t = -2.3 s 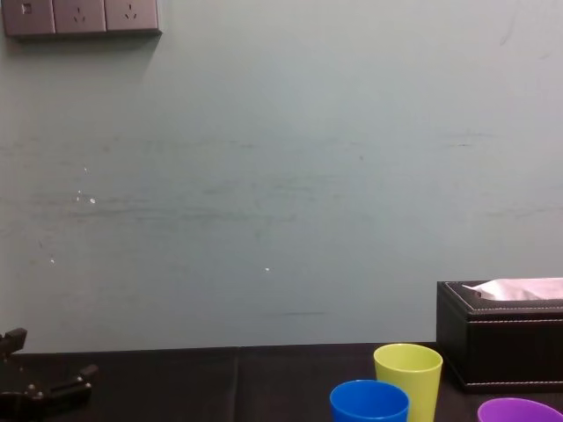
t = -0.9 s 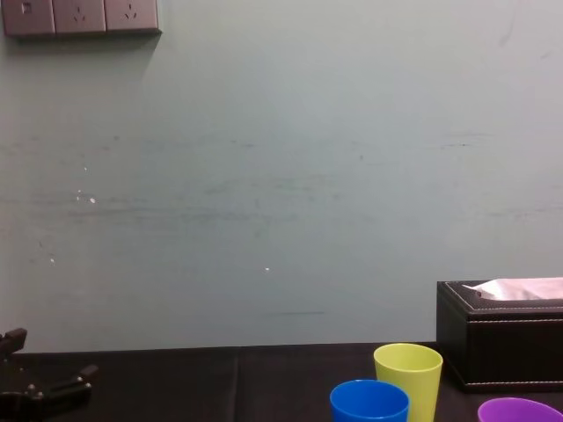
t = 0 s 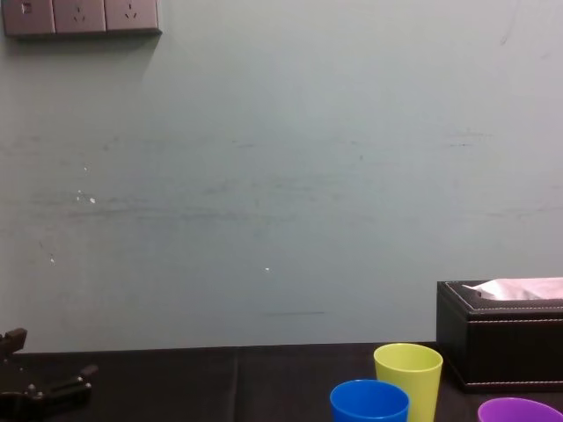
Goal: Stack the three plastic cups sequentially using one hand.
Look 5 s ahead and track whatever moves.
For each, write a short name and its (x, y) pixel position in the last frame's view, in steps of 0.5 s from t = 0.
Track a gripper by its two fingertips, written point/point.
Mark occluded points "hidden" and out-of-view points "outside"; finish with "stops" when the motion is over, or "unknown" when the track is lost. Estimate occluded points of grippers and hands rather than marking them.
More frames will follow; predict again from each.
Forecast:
purple plastic cup: (519, 413) (519, 413) (518, 413) (517, 412) (521, 407) (517, 374) (488, 314) (458, 296) (442, 291) (430, 295) (420, 302)
right gripper: outside outside outside outside outside (476, 386)/(523, 370) (446, 314)/(493, 302) (418, 296)/(462, 285) (404, 292)/(446, 281) (394, 296)/(435, 285) (385, 303)/(425, 291)

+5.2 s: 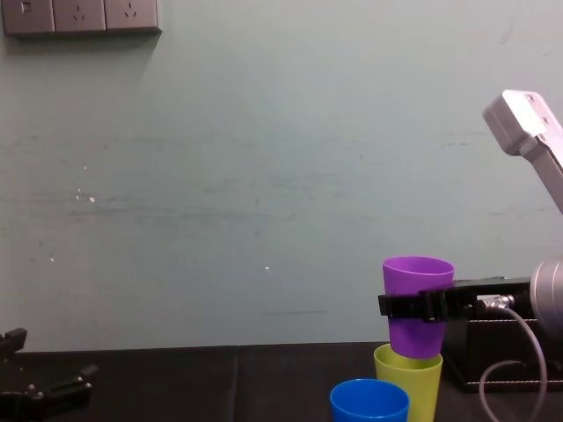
purple plastic cup: (417, 305) (414, 316) (414, 321) (413, 325) (411, 347) (408, 379) stops
right gripper: (382, 305)/(422, 294) (379, 316)/(419, 304) (379, 323)/(418, 310) (378, 326)/(419, 313) (375, 327)/(425, 311) (380, 327)/(443, 307) (402, 324)/(465, 302) (430, 385)/(501, 357) (432, 419)/(514, 413) (406, 420)/(490, 420) (389, 420)/(465, 420)

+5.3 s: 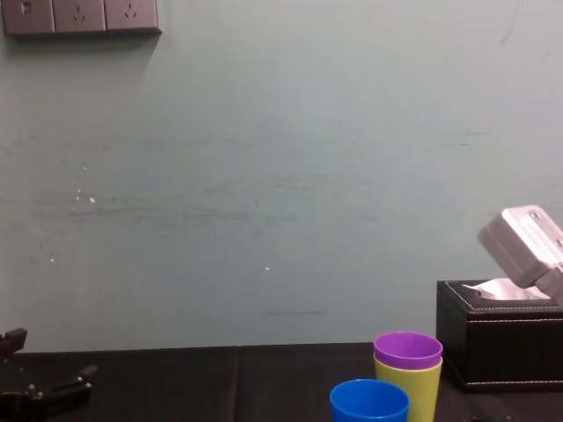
blue plastic cup: (369, 406) (369, 406) (369, 406) (369, 406) (369, 406) (369, 406) (369, 406) (368, 406) (374, 381) (379, 356) (385, 331)
right gripper: (381, 420)/(451, 420) (362, 420)/(428, 420) (350, 420)/(417, 420) (341, 420)/(406, 420) (332, 420)/(393, 420) (327, 420)/(385, 420) (325, 420)/(383, 420) (332, 420)/(374, 420) (339, 397)/(379, 391) (346, 372)/(384, 359) (353, 346)/(389, 328)

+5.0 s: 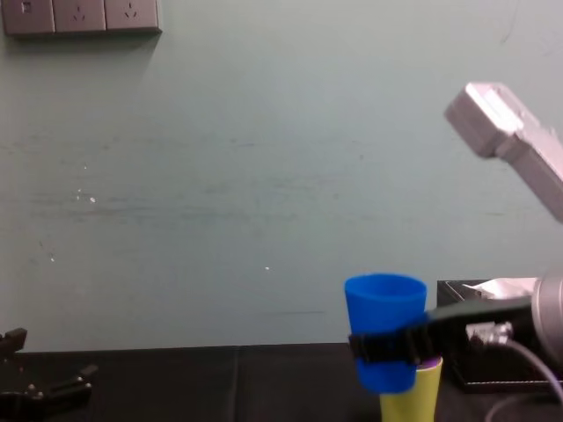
blue plastic cup: (385, 331) (404, 289) (413, 281) (414, 290) (412, 299) (411, 309) (409, 319) (408, 344) (408, 367) stops
right gripper: (353, 346)/(389, 328) (372, 303)/(408, 289) (382, 294)/(417, 282) (384, 301)/(418, 289) (382, 310)/(417, 297) (381, 320)/(415, 307) (379, 330)/(413, 316) (376, 335)/(420, 318) (373, 336)/(429, 315) (390, 326)/(455, 305) (436, 302)/(511, 280)

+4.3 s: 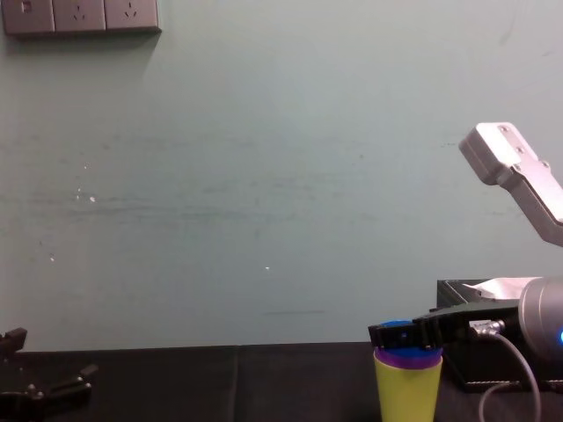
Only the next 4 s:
right gripper: (372, 336)/(432, 315) (418, 312)/(489, 290) (460, 319)/(533, 295) (496, 374)/(558, 346) (503, 380)/(561, 352) stops

